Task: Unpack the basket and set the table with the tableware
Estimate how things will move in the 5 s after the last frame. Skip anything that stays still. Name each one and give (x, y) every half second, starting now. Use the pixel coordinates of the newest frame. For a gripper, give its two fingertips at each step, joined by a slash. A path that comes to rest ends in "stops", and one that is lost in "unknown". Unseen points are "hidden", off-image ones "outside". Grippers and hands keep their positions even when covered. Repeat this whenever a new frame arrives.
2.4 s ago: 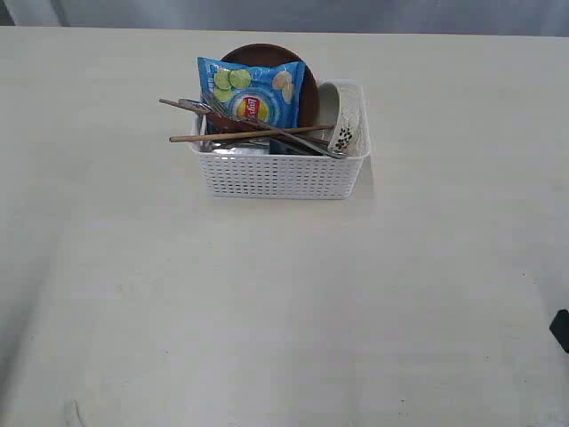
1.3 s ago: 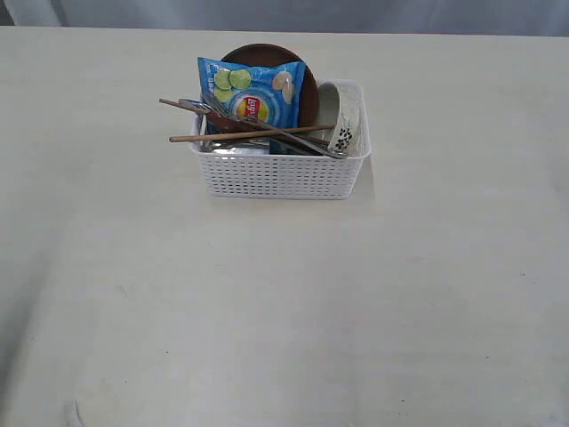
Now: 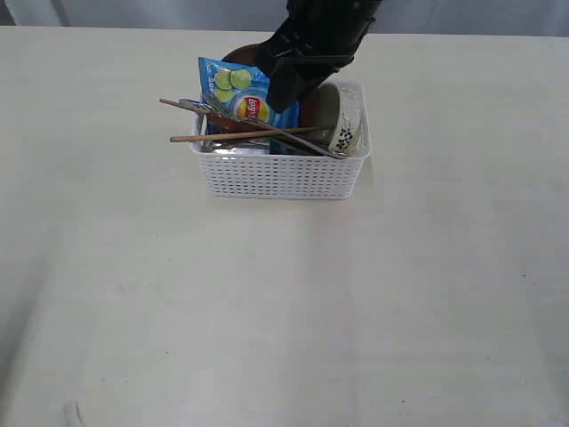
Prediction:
metal fork: (272, 129) (272, 129) (272, 129) (216, 162) (160, 196) (124, 227) (160, 249) (167, 252) (168, 255) stops
robot's right gripper: (270, 108)/(292, 97) (252, 115)/(273, 105) (254, 141)/(275, 132) (260, 115)/(262, 114) (212, 84)/(216, 83) (128, 245)/(133, 245) (163, 241)/(167, 241) (174, 247)/(178, 247) (152, 241)/(192, 242) (115, 161)/(167, 150) (269, 65)/(286, 54)

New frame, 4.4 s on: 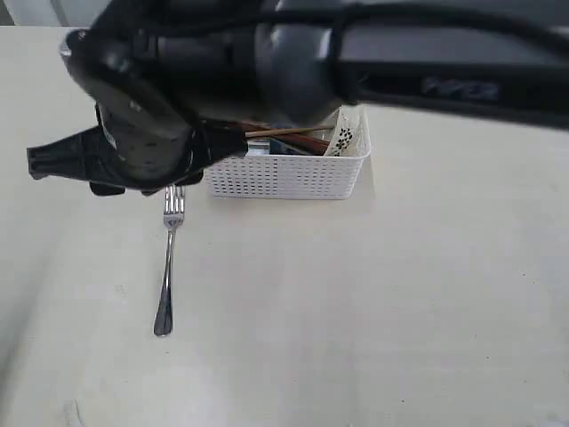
wooden chopstick: (252, 134) (252, 134) (252, 134) (252, 134) (252, 134) (251, 129) (250, 103) (248, 77) (281, 70) (457, 160) (518, 200)
wooden chopstick: (244, 123) (244, 123) (244, 123) (244, 123) (244, 123) (243, 118) (243, 92) (242, 67) (277, 62) (462, 163) (532, 205)
dark wooden spoon: (265, 133) (265, 133) (265, 133) (265, 133) (265, 133) (265, 127) (267, 102) (270, 76) (306, 71) (479, 164) (543, 206)
robot's right gripper: (121, 185)/(171, 180) (256, 60)/(275, 50) (266, 107)/(291, 72) (260, 143)/(279, 109) (223, 129)/(244, 97) (210, 154)/(231, 110) (202, 144)/(223, 103) (204, 119)/(212, 103) (195, 15)/outside (458, 80)/(480, 78) (495, 178)/(515, 180)

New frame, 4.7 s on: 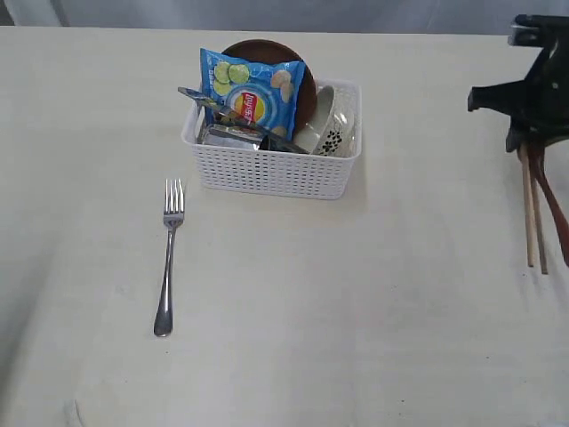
metal table knife: (244, 122) (244, 122) (244, 122) (244, 122) (244, 122) (239, 114) (233, 105) (227, 95) (214, 38) (158, 63) (113, 137)
wooden chopstick: (527, 196) (512, 203) (497, 210) (485, 215) stops
wooden chopstick: (536, 203) (529, 206) (521, 210) (516, 213) stops
dark wooden spoon: (549, 201) (540, 209) (531, 217) (525, 223) stops
robot's right gripper: (504, 145)/(526, 147) (491, 175)/(510, 177) (486, 148)/(521, 150) outside (212, 92)/(236, 68) (218, 121)/(236, 96) (210, 119)/(228, 94) (198, 71)/(198, 70) outside outside (70, 76)/(72, 76)

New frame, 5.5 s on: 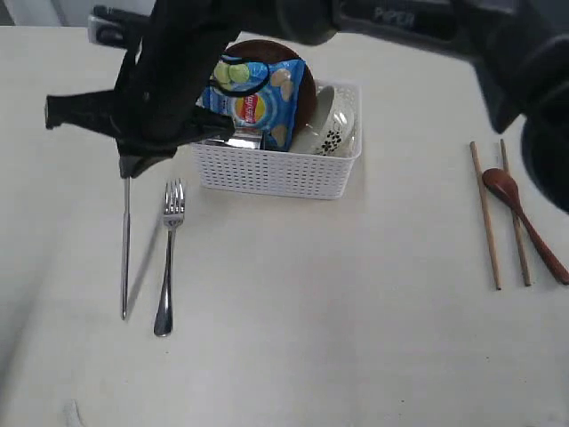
metal fork: (169, 258) (169, 258) (169, 258) (169, 258) (169, 258) (169, 258) (169, 258) (169, 258) (175, 259) (188, 260) (195, 260)
metal table knife: (126, 221) (126, 264) (139, 250) (136, 260) (144, 264) stops
robot's right gripper: (122, 170)/(123, 170) (125, 218)/(126, 218) (140, 204)/(141, 204) (141, 214)/(142, 214) (124, 212)/(153, 213) (97, 155)/(129, 154) (183, 101)/(183, 101) (187, 296)/(187, 296) (151, 336)/(151, 336) (140, 334)/(140, 334) (221, 236)/(221, 236)

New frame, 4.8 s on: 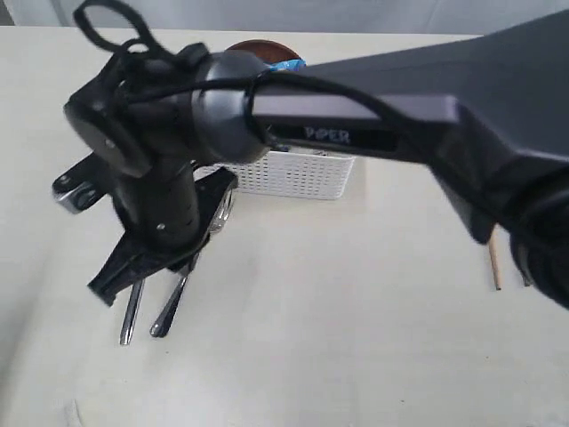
metal fork: (194, 262) (196, 259) (193, 259) (189, 259) (183, 259) (178, 258) stops
blue chips bag: (250, 101) (250, 101) (250, 101) (250, 101) (250, 101) (250, 101) (250, 101) (250, 101) (250, 101) (254, 98) (257, 45)
brown round plate: (262, 89) (262, 89) (262, 89) (262, 89) (262, 89) (262, 89) (262, 89) (262, 89) (262, 89) (261, 89) (264, 36)
robot's right gripper: (181, 272)/(181, 272) (238, 233)/(238, 233) (218, 258)/(218, 258) (207, 247)/(207, 247) (201, 244)/(201, 244) (190, 247)/(190, 247) (279, 34)/(279, 34) outside (274, 49)/(298, 30) (274, 80)/(287, 67) (286, 34)/(291, 28)

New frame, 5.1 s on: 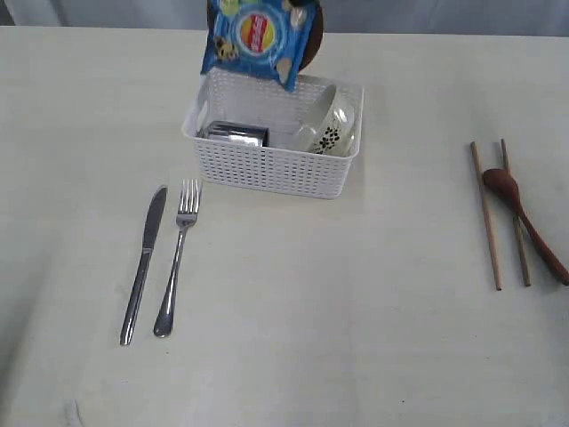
blue chips bag: (258, 32) hidden (420, 47) (420, 67) (421, 77) stops
brown round plate: (265, 23) hidden (428, 54) (428, 75) (427, 90) (427, 96) stops
white floral bowl: (325, 125) (325, 125) (325, 125) (325, 125) (325, 125) (325, 125) (325, 125) (325, 125) (309, 105) (286, 31) (291, 156)
white plastic basket: (274, 133) (274, 133) (274, 133) (274, 133) (274, 133) (274, 133) (274, 133) (274, 133) (266, 138) (260, 142) (260, 142)
steel cup: (236, 145) (238, 133) (244, 119) (244, 119) (244, 119) (244, 119) (244, 119) (244, 119) (236, 122) stops
robot's right gripper: (289, 1)/outside outside (457, 50)/(462, 56) (453, 78)/(459, 84) (457, 84)/(476, 99) outside (234, 75)/(265, 77) (296, 48)/(331, 42) (322, 116)/(354, 110) outside (341, 128)/(345, 127)

